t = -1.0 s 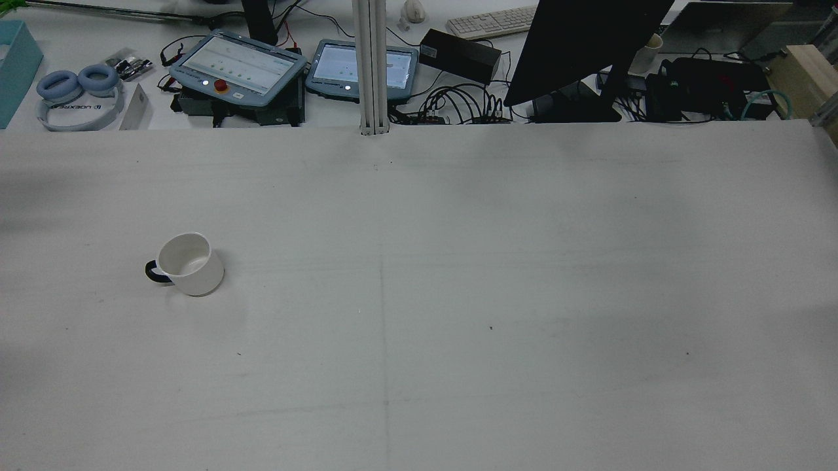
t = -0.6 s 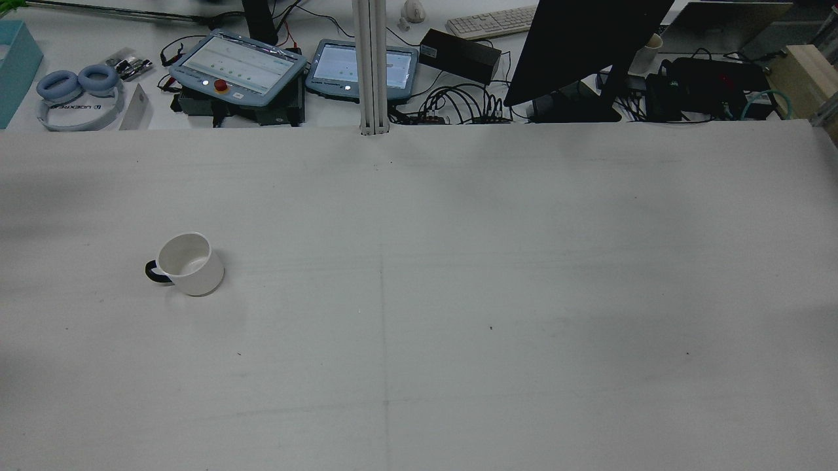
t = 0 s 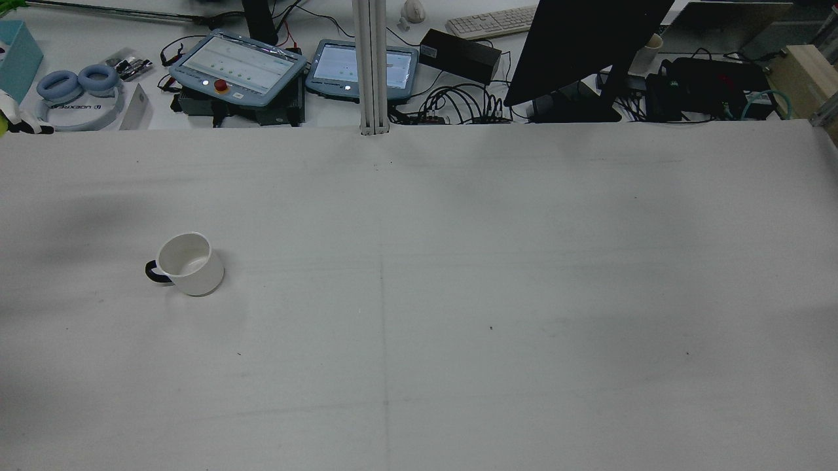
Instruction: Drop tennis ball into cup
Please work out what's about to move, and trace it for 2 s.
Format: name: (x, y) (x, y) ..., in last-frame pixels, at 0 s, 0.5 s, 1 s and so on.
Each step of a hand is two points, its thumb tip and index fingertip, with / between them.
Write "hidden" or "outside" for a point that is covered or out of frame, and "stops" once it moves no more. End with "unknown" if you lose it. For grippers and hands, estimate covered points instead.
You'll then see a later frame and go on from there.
yellow tennis ball: (0, 123) (124, 204) (157, 235) (183, 260) (188, 265)
five-fingered robot hand: (0, 143)/(31, 131) (130, 224)/(169, 216) (152, 231)/(188, 217) (154, 224)/(189, 208) (91, 168)/(131, 162)

